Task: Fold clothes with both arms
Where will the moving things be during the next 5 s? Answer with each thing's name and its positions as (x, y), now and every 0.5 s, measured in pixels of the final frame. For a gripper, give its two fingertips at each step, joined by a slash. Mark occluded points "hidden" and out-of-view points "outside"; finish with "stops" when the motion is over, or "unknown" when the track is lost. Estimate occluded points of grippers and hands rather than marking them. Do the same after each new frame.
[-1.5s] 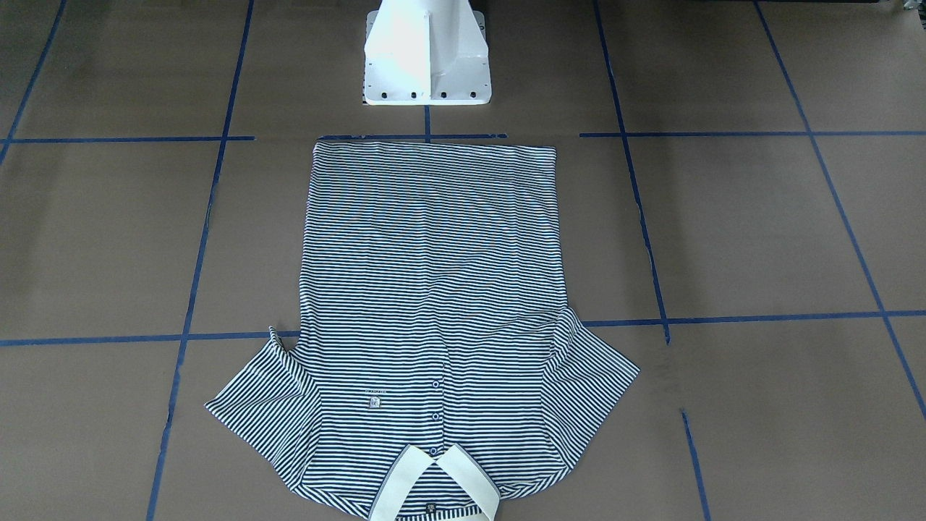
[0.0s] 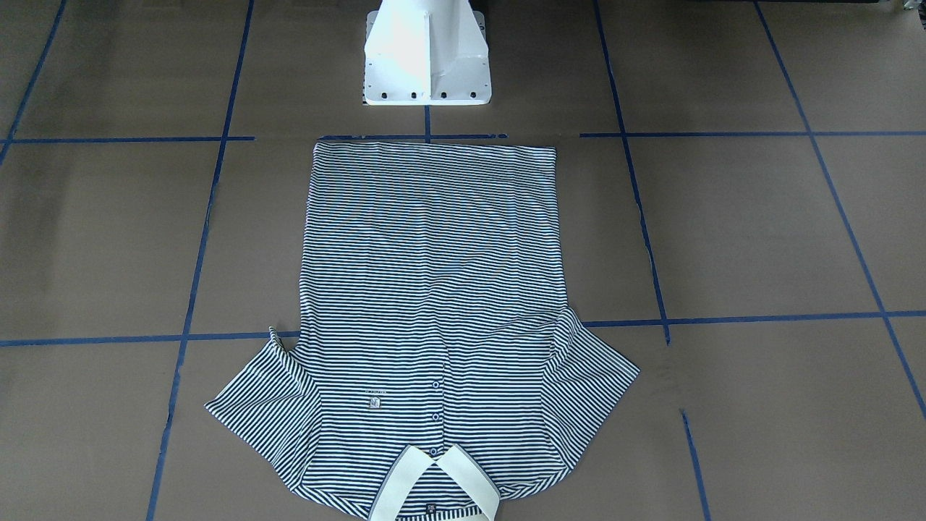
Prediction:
robot's left gripper: outside outside/(904, 233) (923, 265)/(862, 242) (922, 269)/(861, 246) (921, 269)/(861, 246) (921, 270)/(860, 247) (920, 271)/(859, 248) (920, 272)/(859, 249) (920, 273)/(859, 250) (922, 280)/(861, 257) (923, 286)/(862, 263)
robot's right gripper: outside (20, 366)/outside (165, 390)/(107, 388) (226, 411)/(166, 412) (239, 407)/(179, 411) (236, 403)/(180, 408) (227, 406)/(193, 409) (216, 409)/(215, 410) (253, 399)/(252, 399) (306, 405)/(305, 405) (352, 426)/(351, 426)

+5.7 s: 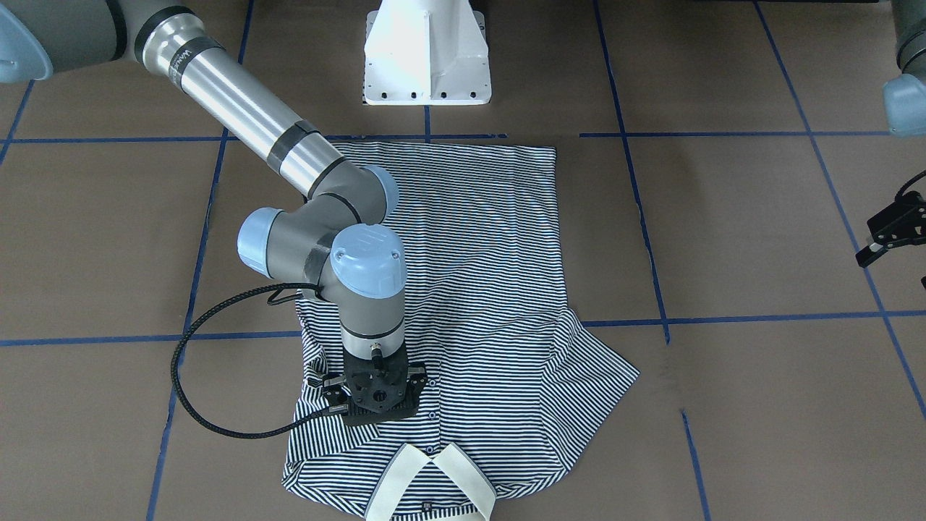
robot's left gripper: (924, 287)/(862, 264) (924, 288)/(862, 265) (923, 288)/(862, 265) (923, 289)/(862, 266) (923, 292)/(862, 269) (925, 304)/(862, 280) (850, 332)/(787, 315) (709, 369)/(651, 366) (663, 376)/(609, 380) (654, 372)/(603, 378) (648, 372)/(603, 377)
robot's right gripper: (392, 415)/(363, 420) (405, 417)/(359, 423) (350, 410)/(288, 417) (353, 391)/(295, 396) (379, 366)/(324, 372) (430, 331)/(377, 335) (411, 317)/(353, 316) (287, 322)/(223, 314) (244, 315)/(177, 312) stops

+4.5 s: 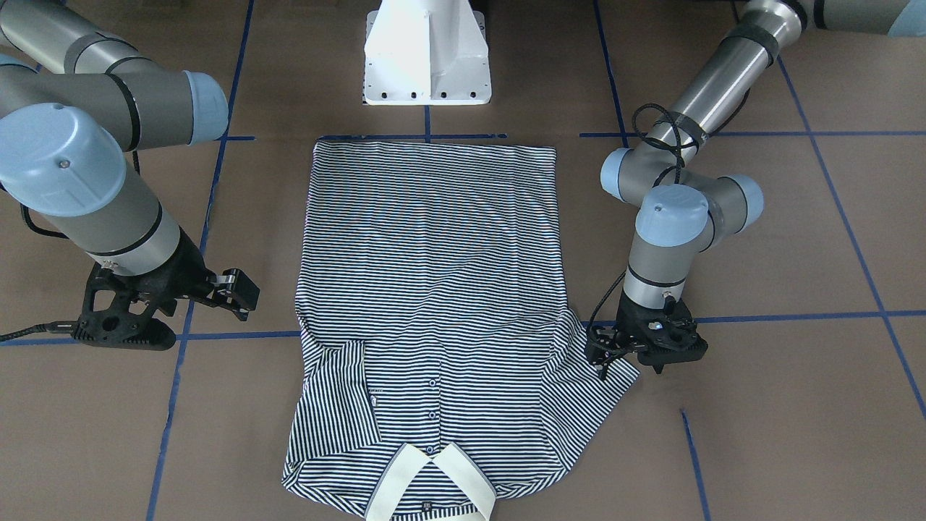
robot's left gripper: (654, 373)/(603, 378) (649, 372)/(603, 377) (633, 377)/(609, 379) (600, 379)/(599, 379) (516, 378)/(515, 378) (478, 383)/(477, 384) (483, 370)/(450, 374) (535, 319)/(481, 314) (571, 283)/(516, 275) (581, 282)/(527, 274) (582, 282)/(528, 274)
robot's right gripper: (244, 314)/(177, 310) (246, 313)/(180, 310) (247, 314)/(180, 310) (245, 315)/(179, 311) (245, 314)/(179, 310) (248, 312)/(183, 308) (256, 308)/(194, 305) (276, 261)/(227, 255) (321, 163)/(277, 154) (338, 144)/(296, 134) (337, 146)/(296, 136)

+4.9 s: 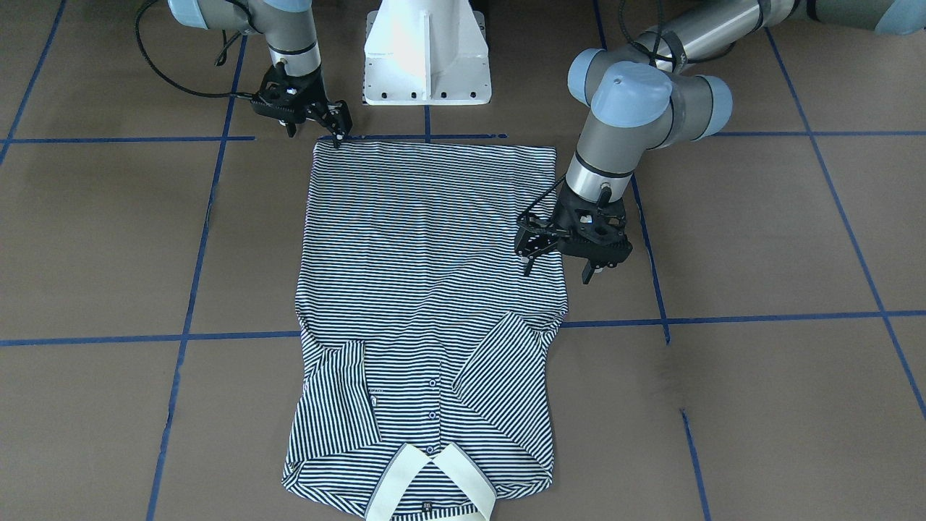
striped polo shirt: (427, 329) (427, 329) (427, 329) (427, 328) (427, 327) (427, 327) (427, 327) (427, 327) (427, 327) (426, 313) (424, 298)
robot's left gripper: (582, 282)/(528, 274) (581, 282)/(528, 274) (579, 282)/(525, 273) (589, 257)/(538, 251) (588, 178)/(545, 184) (560, 140)/(521, 150) (561, 143)/(524, 153) (567, 151)/(531, 162) (554, 158)/(542, 162) (544, 153)/(542, 153) (535, 122)/(534, 122)
robot's right gripper: (337, 146)/(295, 136) (330, 146)/(305, 140) (317, 145)/(316, 145) (320, 140)/(320, 140) (321, 137)/(321, 137) (322, 137)/(322, 137) (322, 138)/(322, 138) (322, 138)/(322, 138) (321, 138)/(321, 138) (320, 137)/(320, 137) (314, 106)/(314, 106)

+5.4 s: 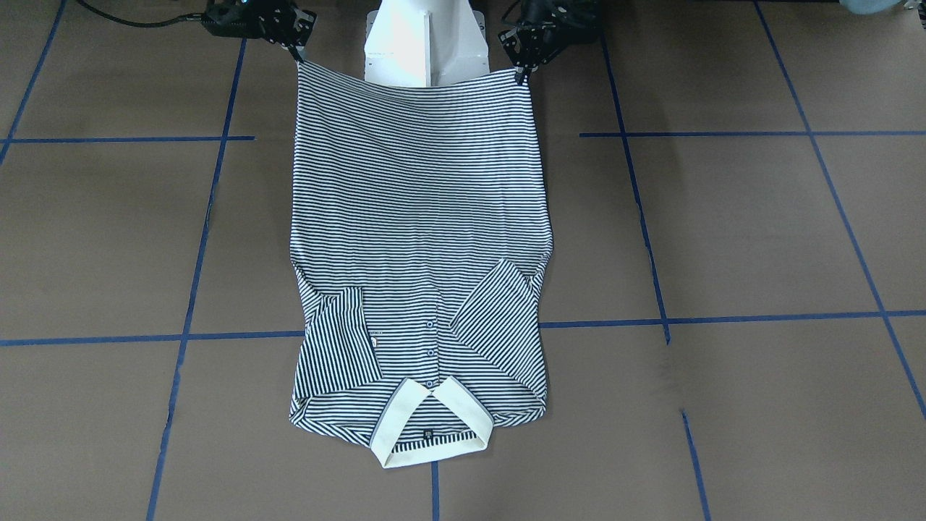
striped polo shirt: (420, 266) (417, 247) (416, 272) (415, 307) (417, 320) (419, 324) stops
robot's left gripper: (520, 84)/(519, 84) (515, 55)/(514, 55) (523, 135)/(521, 135) (552, 233)/(551, 233) (563, 319)/(561, 319) (578, 362)/(577, 362) (570, 364)/(568, 364) (578, 357)/(541, 362) (576, 327)/(523, 330) (573, 320)/(520, 322) (575, 320)/(522, 321)
robot's right gripper: (303, 60)/(303, 60) (296, 52)/(296, 52) (271, 155)/(271, 155) (260, 274)/(260, 274) (265, 367)/(265, 367) (265, 388)/(265, 388) (272, 387)/(272, 387) (292, 380)/(260, 374) (301, 292)/(252, 284) (314, 256)/(268, 248) (314, 254)/(277, 248)

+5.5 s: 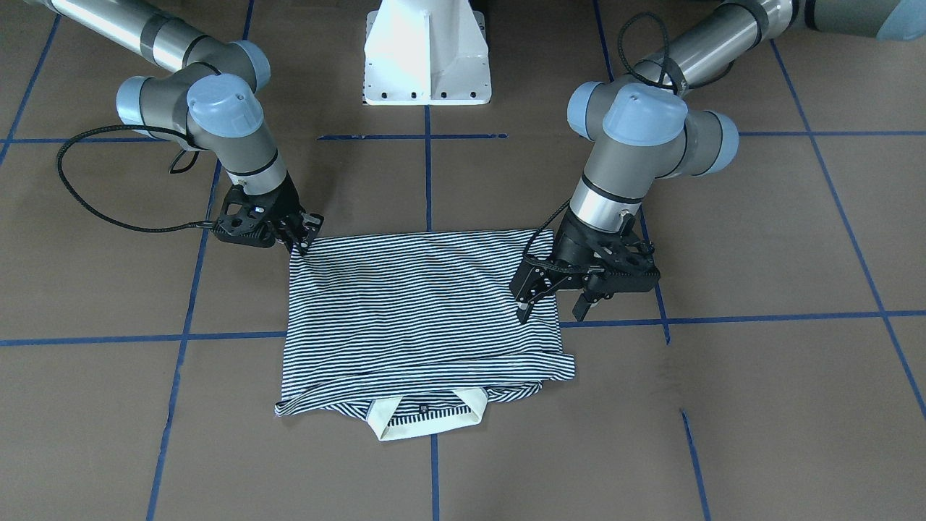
striped polo shirt: (422, 326) (398, 308) (374, 279) (350, 238) (336, 214) (336, 214) (336, 214) (336, 214) (336, 214) (346, 219) (369, 229)
robot's left gripper: (575, 320)/(522, 321) (572, 318)/(519, 319) (561, 309)/(508, 308) (535, 276)/(481, 272) (509, 227)/(465, 232) (506, 207)/(467, 222) (501, 204)/(465, 218) (492, 197)/(458, 209) (474, 200)/(469, 201) (477, 206)/(476, 207) (515, 260)/(514, 261)
robot's right gripper: (306, 252)/(294, 250) (290, 245)/(289, 244) (266, 152)/(265, 152) (289, 96)/(284, 95) (308, 115)/(273, 110) (318, 126)/(276, 120) (318, 127)/(276, 121) stops

